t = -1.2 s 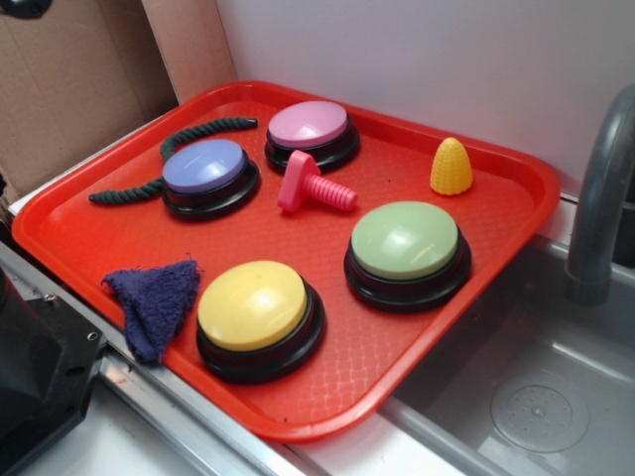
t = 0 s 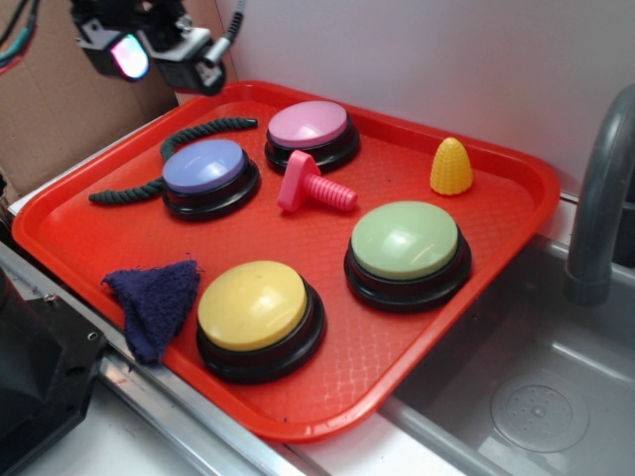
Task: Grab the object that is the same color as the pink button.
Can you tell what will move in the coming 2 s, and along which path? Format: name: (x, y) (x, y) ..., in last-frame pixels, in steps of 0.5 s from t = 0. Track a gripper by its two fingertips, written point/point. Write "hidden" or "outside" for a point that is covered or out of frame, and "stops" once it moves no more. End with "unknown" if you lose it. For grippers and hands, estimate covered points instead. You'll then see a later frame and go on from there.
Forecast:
pink toy bolt: (314, 184) (314, 184) (314, 184) (313, 174) (312, 157)
robot's right gripper: (148, 85)/(210, 94) (231, 133)/(289, 149) (280, 170)/(334, 187) (302, 185)/(342, 202) (292, 177)/(319, 185)

